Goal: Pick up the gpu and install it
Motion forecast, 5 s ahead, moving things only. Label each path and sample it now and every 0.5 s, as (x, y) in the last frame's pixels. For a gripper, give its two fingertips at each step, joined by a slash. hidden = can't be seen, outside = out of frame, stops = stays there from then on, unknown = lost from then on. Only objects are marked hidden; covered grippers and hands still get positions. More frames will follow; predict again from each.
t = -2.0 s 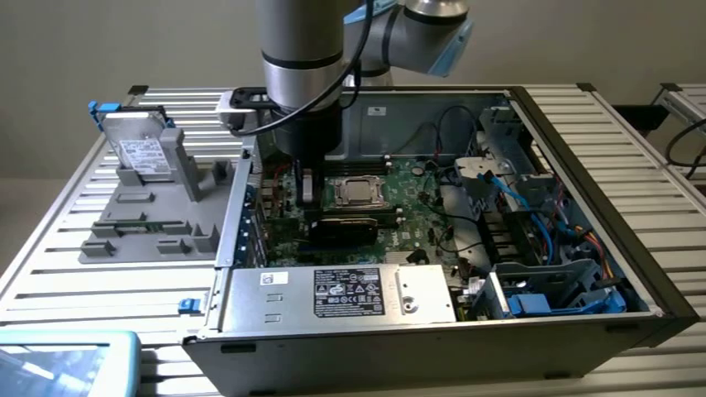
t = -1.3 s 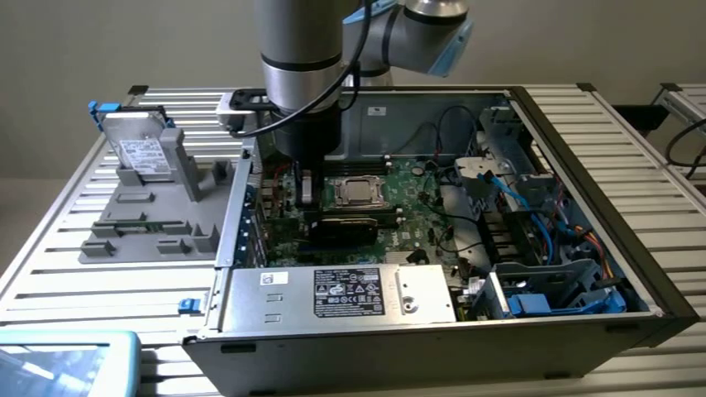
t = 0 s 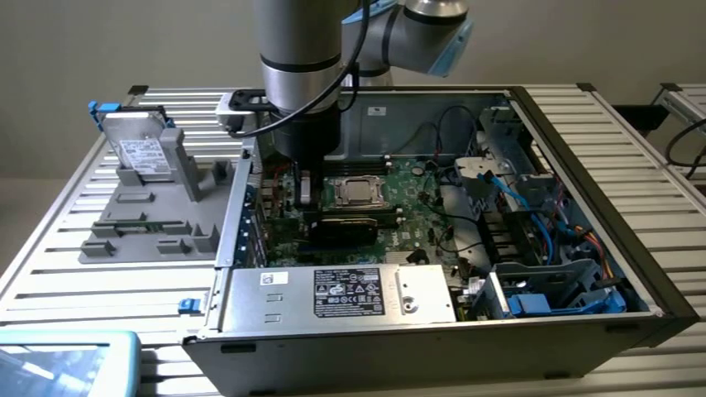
gripper: (312, 216)/(312, 217) (313, 212)/(313, 213) (318, 208)/(318, 209) (322, 211)/(322, 212) (324, 214)/(324, 215) stops

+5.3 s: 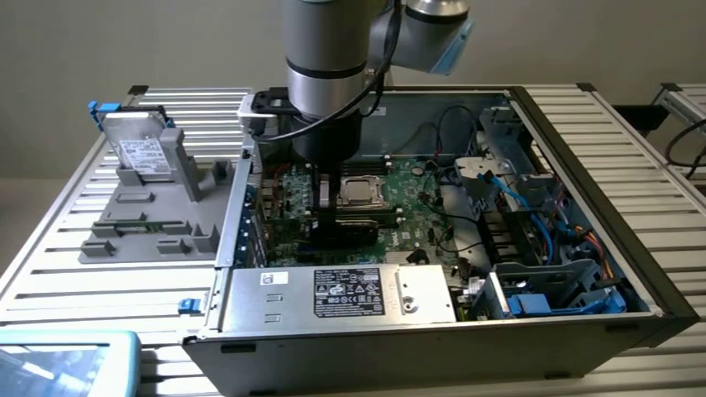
gripper: (325, 217)/(325, 218) (323, 212)/(323, 213) (320, 210)/(320, 211) (312, 211)/(312, 212) (311, 215)/(311, 216) (310, 217)/(310, 218) (310, 217)/(310, 218) (310, 217)/(310, 218) (309, 211)/(309, 212) (311, 201)/(311, 202) (318, 198)/(318, 199)

